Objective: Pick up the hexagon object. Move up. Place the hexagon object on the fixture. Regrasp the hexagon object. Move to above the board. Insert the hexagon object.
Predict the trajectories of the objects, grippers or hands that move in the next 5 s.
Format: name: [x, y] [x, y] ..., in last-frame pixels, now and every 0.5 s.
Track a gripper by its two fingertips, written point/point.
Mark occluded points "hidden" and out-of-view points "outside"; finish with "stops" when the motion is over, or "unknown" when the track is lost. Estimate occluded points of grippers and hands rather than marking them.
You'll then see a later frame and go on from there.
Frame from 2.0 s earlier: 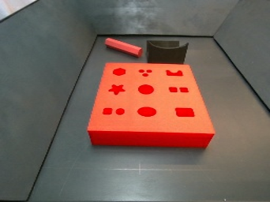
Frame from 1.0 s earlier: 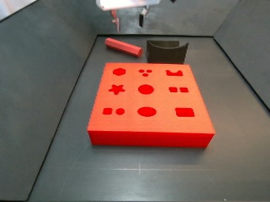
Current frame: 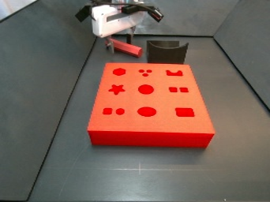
red hexagonal peg: [124, 47] [121, 49] [119, 49] [120, 45] [120, 39] [121, 33] [121, 21] [120, 5] [124, 1] [137, 3] [148, 6]
gripper: [129, 46]/[114, 53] [128, 49]/[113, 56] [123, 50]/[116, 53] [123, 51]/[116, 54] [125, 45]/[118, 48] [124, 35]/[117, 38] [124, 23]/[117, 26] [124, 10]/[116, 12] [128, 2]/[118, 4] [141, 6]/[129, 7] [154, 9]/[140, 10]

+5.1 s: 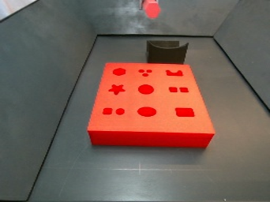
red hexagonal peg: [151, 6] [160, 3] [166, 1] [170, 7] [170, 22] [169, 32] [169, 38] [169, 42] stops
gripper: [156, 10]/[142, 10] [166, 7]/[153, 7] [174, 5]/[160, 6] [179, 6]/[166, 6] [176, 27]/[164, 27] [174, 45]/[163, 45] [179, 48]/[158, 48] [185, 34]/[159, 35] [189, 15]/[161, 15] outside outside

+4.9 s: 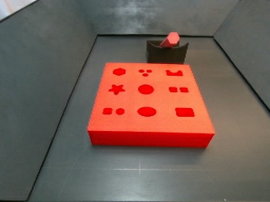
red hexagonal peg: [169, 42] [169, 42] [169, 42] [169, 42] [169, 42] [169, 42] [169, 42] [169, 42] [170, 39] [174, 24] [168, 15]
gripper: outside outside outside outside outside outside [189, 14]/[159, 13] [185, 35]/[158, 35] [177, 44]/[165, 44] [184, 22]/[171, 23] outside

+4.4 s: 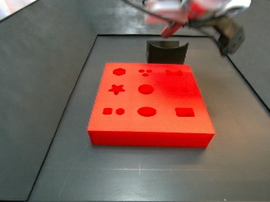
red hexagonal peg: [175, 26] [169, 17] [164, 9] [157, 2] [144, 4] [131, 5] [119, 8] [114, 16] [122, 22] [122, 30] [119, 35]
gripper: [182, 27]/[170, 28] [189, 0]/[175, 1] outside outside outside outside outside outside [132, 4]/[115, 2] [131, 20]/[115, 17] [127, 25]/[113, 23]

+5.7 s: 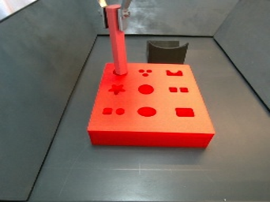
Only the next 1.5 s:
red hexagonal peg: [117, 39] [113, 43] [112, 51] [113, 60]
gripper: [124, 30]/[110, 28] [120, 33]/[106, 31] [119, 41]/[105, 39] [120, 52]/[107, 49]

